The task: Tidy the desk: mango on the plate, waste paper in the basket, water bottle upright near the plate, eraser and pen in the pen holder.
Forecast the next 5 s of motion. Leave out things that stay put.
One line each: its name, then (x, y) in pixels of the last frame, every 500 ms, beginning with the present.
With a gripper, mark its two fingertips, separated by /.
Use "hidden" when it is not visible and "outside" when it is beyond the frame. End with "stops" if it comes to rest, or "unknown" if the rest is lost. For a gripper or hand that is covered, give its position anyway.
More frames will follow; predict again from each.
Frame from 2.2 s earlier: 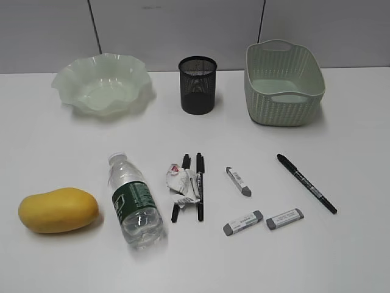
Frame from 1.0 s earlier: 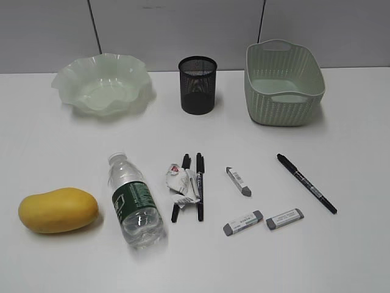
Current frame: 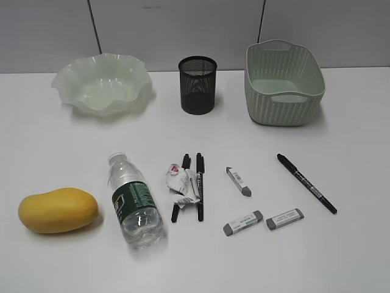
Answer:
yellow mango: (58, 211) (58, 211) (58, 211) (58, 211) (58, 211) (58, 211) (59, 210) (63, 209) (70, 204) (83, 195) (83, 195)
clear water bottle with green label: (136, 200) (136, 200) (136, 200) (136, 200) (136, 200) (136, 200) (136, 200) (136, 200) (140, 199) (156, 195) (165, 192)
crumpled white paper: (183, 185) (183, 185) (183, 185) (183, 185) (183, 185) (183, 185) (183, 185) (183, 185) (183, 185) (185, 185) (193, 183)
black marker pen: (200, 187) (200, 187) (200, 187) (200, 187) (200, 187) (200, 187) (200, 187) (200, 187) (200, 187) (202, 186) (210, 184)
robot's left gripper: outside outside outside outside (26, 165)/(23, 195) (34, 164)/(31, 194) (26, 182)/(18, 216) (42, 187)/(34, 219) (53, 194)/(51, 224) (51, 191)/(61, 215) (53, 189)/(61, 213)

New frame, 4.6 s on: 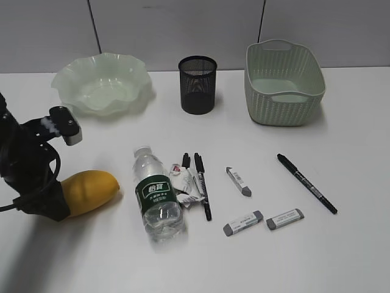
yellow mango: (83, 194) (82, 195) (83, 174) (85, 104) (72, 7) (90, 34) (104, 58) (106, 73) (105, 90) stops
clear water bottle with green label: (158, 194) (167, 192) (170, 191) (170, 191) (168, 192) (168, 192) stops
crumpled white paper: (186, 185) (194, 182) (199, 181) stops
black marker pen: (203, 186) (212, 183) (217, 182) stops
robot's left gripper: (51, 190)/(61, 214) (53, 190)/(61, 213) (48, 186)/(56, 209) (53, 114)/(69, 134) (47, 21)/(77, 28) (76, 36)/(102, 41) (88, 78)/(111, 82) (86, 80)/(111, 84) (80, 63)/(107, 67) (70, 27)/(96, 37) outside/(25, 91)

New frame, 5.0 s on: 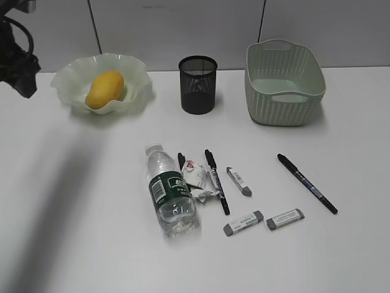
robot's left gripper: outside/(25, 91) outside/(2, 78) outside outside stops
robot's right gripper: outside outside outside outside outside outside (309, 122)/(329, 117) (218, 127)/(236, 120) (201, 161)/(217, 153) (202, 160)/(219, 154) (202, 176)/(218, 170)

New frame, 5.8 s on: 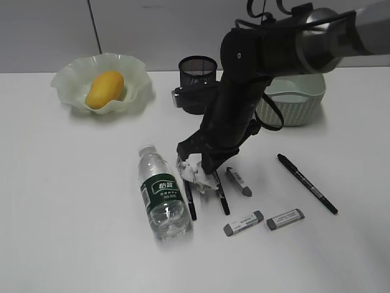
clear water bottle with green label: (163, 193) (174, 189) (165, 192) (172, 190) stops
crumpled white paper: (197, 175) (206, 118) (230, 31) (287, 5) (281, 20) (271, 62) (267, 80) stops
robot's right gripper: (208, 166)/(209, 166) (219, 110)/(219, 110) (252, 18)/(253, 18) outside (294, 21)/(295, 20) (278, 39)/(293, 29) (283, 45)/(309, 29) (315, 38)/(347, 23) (339, 24)/(373, 11) outside outside

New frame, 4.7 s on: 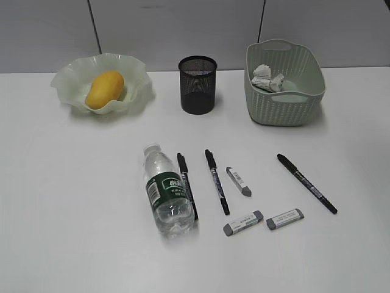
robot's left gripper: outside outside outside outside outside outside outside outside outside (85, 108)/(117, 102) (129, 151)/(159, 146)

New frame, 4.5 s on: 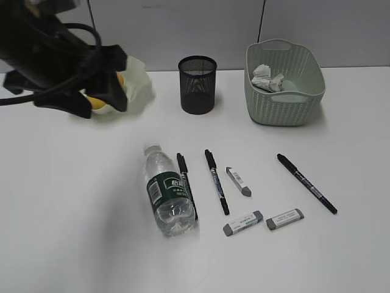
clear water bottle with green label: (169, 191) (169, 190) (170, 190) (170, 189) (167, 189) (161, 188) (146, 169) (113, 121) (33, 66) (29, 71) (31, 78)
robot's left gripper: (90, 109)/(122, 104) (130, 152)/(160, 147) (140, 170)/(182, 163) (145, 184)/(183, 176) (148, 180)/(183, 171) (146, 175)/(173, 171) (135, 174)/(162, 172) (104, 101)/(132, 100) (15, 41)/(46, 37) outside/(14, 58) (11, 50)/(40, 55)

